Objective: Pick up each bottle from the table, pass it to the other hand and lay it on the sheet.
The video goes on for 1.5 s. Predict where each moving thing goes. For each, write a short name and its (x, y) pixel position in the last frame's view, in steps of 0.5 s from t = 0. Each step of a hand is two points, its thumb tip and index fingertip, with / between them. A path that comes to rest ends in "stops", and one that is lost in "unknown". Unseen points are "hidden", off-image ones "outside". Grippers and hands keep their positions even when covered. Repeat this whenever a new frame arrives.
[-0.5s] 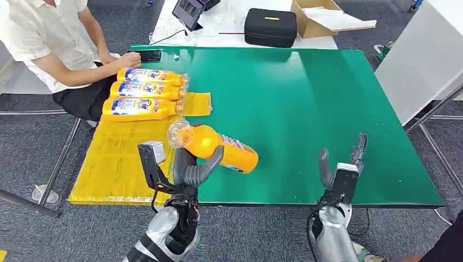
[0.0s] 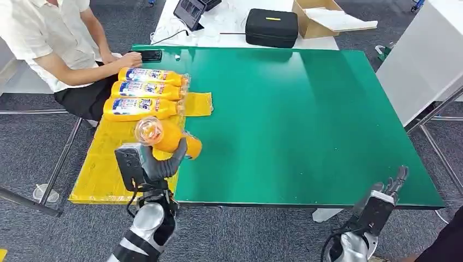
orange juice bottle: (170, 139) (163, 136) (153, 140) (144, 144)
left robot hand: (184, 139)/(155, 124) (179, 142)/(158, 114) (171, 148)/(162, 122) (165, 153)/(165, 129)
right robot hand: (378, 185)/(405, 167) (376, 187)/(407, 169) (351, 175)/(395, 159) (331, 166)/(385, 151)

